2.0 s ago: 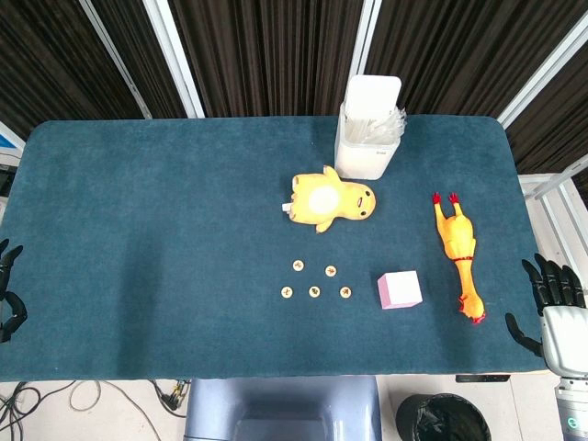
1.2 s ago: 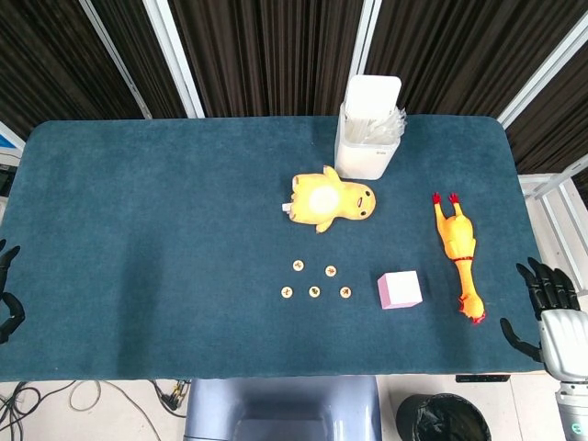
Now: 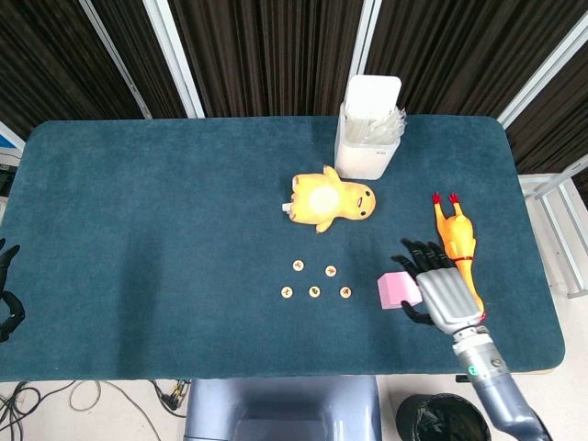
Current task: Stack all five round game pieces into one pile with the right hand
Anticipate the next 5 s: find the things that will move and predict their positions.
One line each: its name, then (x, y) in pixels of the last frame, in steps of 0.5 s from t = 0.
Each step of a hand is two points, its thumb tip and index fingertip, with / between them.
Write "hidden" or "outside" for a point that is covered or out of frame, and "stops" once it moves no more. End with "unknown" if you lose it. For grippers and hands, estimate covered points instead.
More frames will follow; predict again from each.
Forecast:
round wooden game piece: (345, 292) (345, 292) (345, 292) (345, 292) (345, 292) (345, 292) (345, 293) (345, 292) (345, 280) (339, 272) (332, 270)
right robot hand: (404, 302)/(391, 257) (356, 308)/(344, 270) (352, 304)/(343, 275) (350, 301)/(342, 277) (348, 300)/(342, 278) (349, 300)/(343, 281) (348, 300)/(344, 284) (348, 299)/(345, 285) (347, 287)/(343, 273) (342, 278)/(337, 264) (334, 277)/(330, 263)

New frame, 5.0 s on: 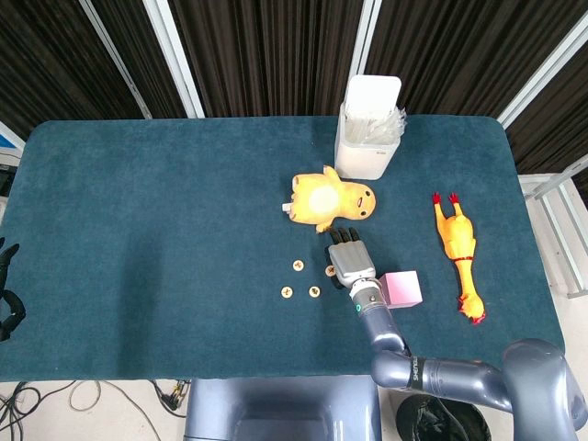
right robot hand: (334, 277)/(330, 263) (334, 277)/(329, 262) (334, 277)/(330, 262) (334, 277)/(328, 260) (331, 279)/(325, 257) (325, 280)/(317, 255) (316, 279)/(308, 254) (305, 277)/(297, 252) (304, 275)/(297, 252) (303, 275)/(298, 255) (303, 276)/(298, 259)

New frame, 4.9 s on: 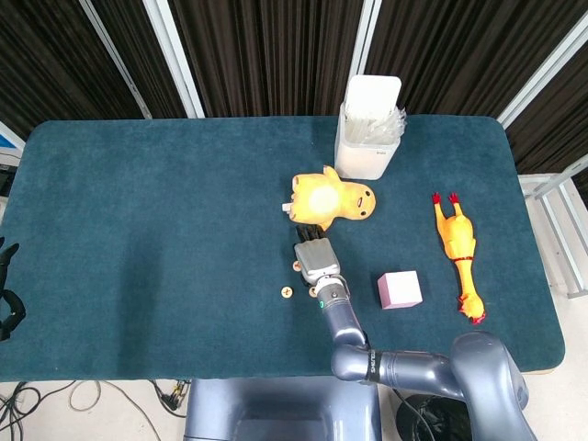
round wooden game piece: (298, 266) (298, 267) (299, 270) (301, 266) (321, 266) (328, 269) stops
right robot hand: (303, 276)/(298, 258) (303, 276)/(298, 260) (303, 276)/(298, 262) (305, 273)/(300, 259) (325, 273)/(320, 258) (332, 276)/(327, 261) stops

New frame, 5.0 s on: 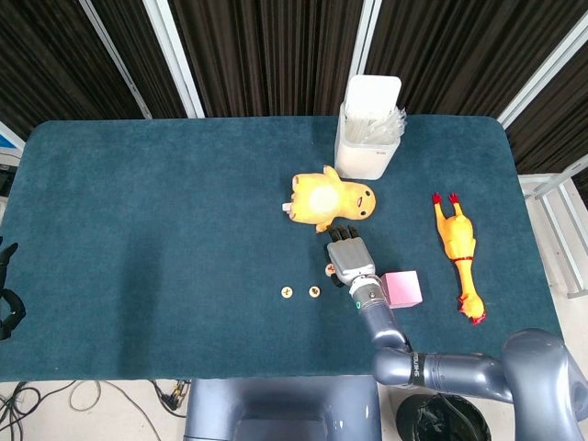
right robot hand: (334, 277)/(328, 257) (331, 290)/(320, 263) (330, 305)/(316, 275) (322, 307)/(308, 277) (319, 303)/(306, 275) (318, 301)/(307, 277) (318, 300)/(309, 280) stops

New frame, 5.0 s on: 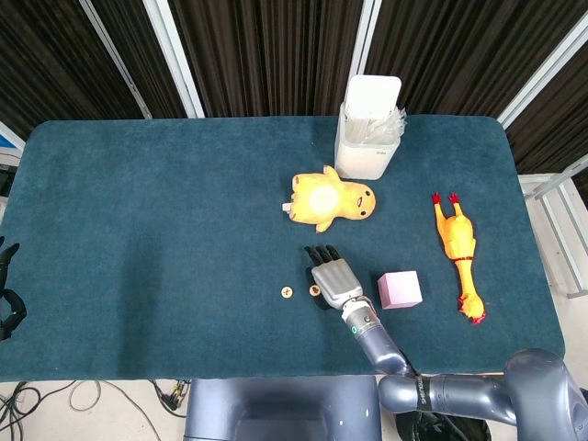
round wooden game piece: (315, 290) (322, 274) (328, 268) (331, 268) (333, 268) (333, 268) (333, 268) (333, 268) hidden (333, 268) (333, 268)
right robot hand: (318, 297)/(311, 283) (325, 282)/(319, 267) (331, 275)/(325, 260) (334, 275)/(328, 260) (335, 276)/(330, 261) (335, 276)/(330, 261) (335, 276)/(330, 260) (334, 276)/(327, 257) (319, 286)/(308, 260) (297, 295)/(285, 268) (291, 297)/(280, 272)

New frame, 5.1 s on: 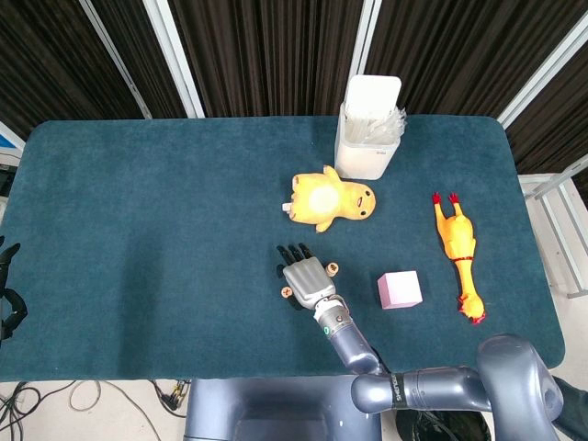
round wooden game piece: (287, 292) (287, 292) (288, 293) (288, 294) (288, 296) (288, 297) (288, 295) (310, 274) (331, 269) stops
right robot hand: (291, 298)/(280, 273) (291, 300)/(283, 280) (291, 301)/(284, 284) (291, 301)/(285, 286) (292, 302)/(285, 288) (292, 303)/(286, 289) (292, 301)/(286, 287) (313, 281)/(307, 266) (334, 276)/(329, 261) stops

